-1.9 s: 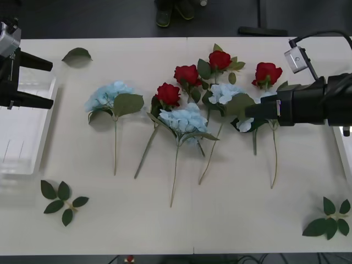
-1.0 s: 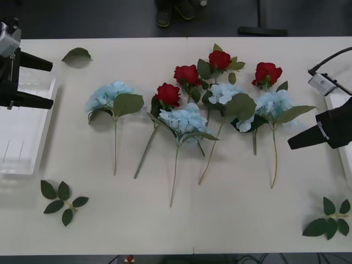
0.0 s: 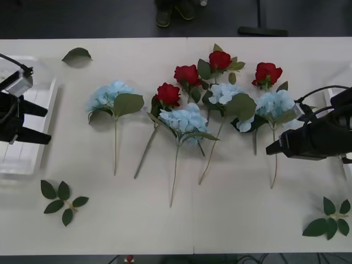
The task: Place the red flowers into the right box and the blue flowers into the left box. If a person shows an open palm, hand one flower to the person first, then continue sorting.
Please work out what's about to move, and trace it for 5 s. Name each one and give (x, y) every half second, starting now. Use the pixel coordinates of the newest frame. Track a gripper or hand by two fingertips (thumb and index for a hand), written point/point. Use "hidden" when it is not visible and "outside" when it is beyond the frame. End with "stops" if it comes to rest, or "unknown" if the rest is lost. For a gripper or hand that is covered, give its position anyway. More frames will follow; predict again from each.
blue hydrangea: (114, 113) (114, 113) (114, 113) (114, 113) (114, 113) (114, 113) (104, 107) (91, 101) (78, 94) (55, 97) (30, 102)
blue hydrangea: (273, 122) (273, 122) (273, 122) (270, 121) (290, 110) (284, 39) (254, 25) (217, 25) (181, 25) (169, 23) (163, 21)
left gripper: (47, 112)/(51, 140) (71, 131)/(77, 135) (110, 129)/(120, 132) (108, 128)/(126, 130) (106, 132)/(123, 135) (109, 137)/(126, 140) (99, 133)/(112, 136) (85, 127)/(94, 129) (71, 121)/(76, 122) outside outside
right gripper: (266, 151)/(281, 146) (259, 148)/(279, 145) (257, 141)/(278, 139) (268, 137)/(272, 137) (295, 125)/(298, 125) (279, 68)/(283, 66) (247, 57)/(251, 55) (211, 58)/(215, 56) (175, 59)/(179, 57) (161, 51)/(165, 50) (153, 42)/(156, 40)

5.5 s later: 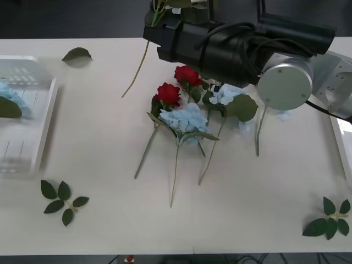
blue hydrangea: (157, 19) (157, 19) (157, 19) (157, 19) (157, 19) (156, 18) (154, 17) (153, 17) (146, 17) (145, 19) (86, 32)
left gripper: outside outside (54, 114)/(64, 124) (85, 102)/(96, 125) (128, 104)/(134, 125) (161, 94)/(172, 112) (168, 94)/(176, 105) (171, 97)/(172, 101) (171, 98)/(172, 101) (170, 102)/(171, 106) (104, 107)/(105, 110)
right gripper: (144, 33)/(147, 31) (144, 33)/(147, 31) (144, 33)/(147, 31) (144, 33)/(147, 31) (144, 33)/(147, 31) (144, 33)/(147, 31) (144, 33)/(147, 31) (144, 33)/(147, 31) (140, 32)/(150, 32) (129, 30)/(154, 34) (147, 57)/(169, 60)

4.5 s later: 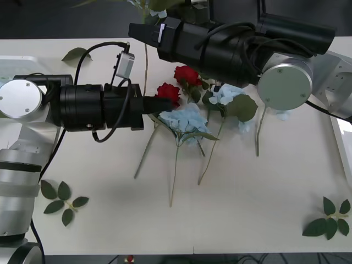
blue hydrangea: (145, 19) (86, 32) (16, 44) (3, 59) (5, 76) (5, 86) (14, 97) stops
red rose: (267, 97) (267, 97) (267, 97) (267, 97) (267, 97) (267, 97) (267, 97) (267, 97) (268, 88) (260, 50) (237, 22)
left gripper: (170, 102)/(171, 106) (104, 107)/(105, 110) (23, 114)/(24, 117) outside outside outside outside outside outside outside outside
right gripper: (129, 30)/(154, 34) (147, 57)/(169, 60) (212, 77)/(224, 79) (245, 92)/(260, 97) (250, 94)/(270, 105) (254, 98)/(273, 108) (256, 102)/(272, 111) (260, 108)/(269, 112) (263, 101)/(267, 102) (266, 74)/(270, 76) outside
human hand: outside outside outside outside outside outside outside (132, 33)/(155, 46) (107, 55)/(147, 97) (111, 69)/(152, 106) (112, 63)/(154, 100)

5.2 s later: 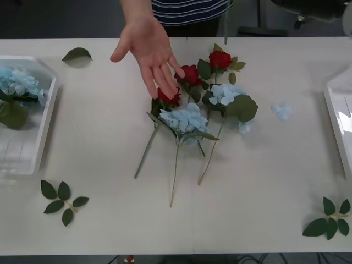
red rose: (228, 11) (213, 11) (201, 10) (200, 8) hidden hidden hidden hidden hidden hidden hidden
left gripper: outside outside outside outside outside outside (29, 129)/(33, 132) (92, 119)/(99, 123) (135, 128)/(145, 131) (141, 136)/(155, 142) (140, 139)/(155, 145)
right gripper: outside outside outside outside outside outside (219, 37)/(259, 55) (217, 114)/(259, 136) (200, 132)/(231, 147) (202, 135)/(225, 146) (209, 139)/(220, 144)

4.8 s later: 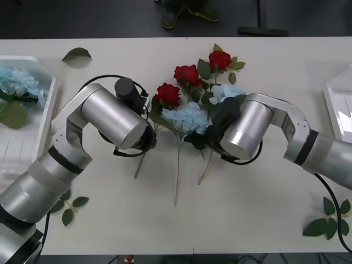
blue hydrangea: (227, 115) (227, 115) (241, 107) (254, 99) (267, 90) (270, 95) (268, 109) (266, 115) stops
red rose: (159, 117) (159, 117) (159, 117) (159, 117) (159, 116) (158, 116) (157, 116) (148, 120) (132, 127) (115, 134) (112, 138)
left gripper: (140, 137)/(155, 144) (141, 141)/(155, 147) (141, 141)/(154, 148) (141, 142)/(153, 148) (142, 143)/(151, 147) (143, 144)/(147, 146) (143, 144)/(146, 145) (133, 147)/(136, 149) (117, 153)/(120, 155) (101, 159)/(104, 162) (95, 160)/(104, 165)
right gripper: (206, 137)/(223, 145) (213, 140)/(217, 142) (231, 131)/(235, 133) (249, 123)/(253, 124) (266, 113)/(270, 115) (270, 118)/(274, 119) (268, 131)/(272, 131) (265, 135)/(272, 136) (261, 135)/(276, 137) (258, 135)/(279, 137) (258, 121)/(285, 124)

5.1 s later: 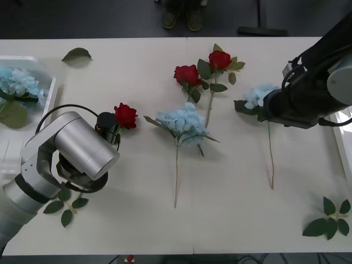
red rose: (112, 138) (112, 138) (112, 138) (112, 138) (112, 138) (111, 139) (111, 140) (105, 128) (110, 103) (132, 72) (164, 44)
left gripper: (95, 160)/(105, 165) (91, 158)/(107, 167) (97, 155)/(113, 163) (102, 149)/(119, 157) (105, 148)/(118, 154) (106, 149)/(115, 153) (108, 150)/(113, 152) (100, 139)/(103, 140) (104, 118)/(107, 120) (129, 93)/(132, 96) (163, 63)/(165, 67)
right gripper: (258, 117)/(286, 121) (262, 108)/(283, 109) (265, 102)/(284, 84) (258, 96)/(277, 74) (253, 100)/(271, 79) (248, 108)/(266, 86) (243, 115)/(261, 94) (243, 117)/(260, 95) (243, 117)/(260, 95) (238, 123)/(256, 101) (226, 138)/(246, 116)

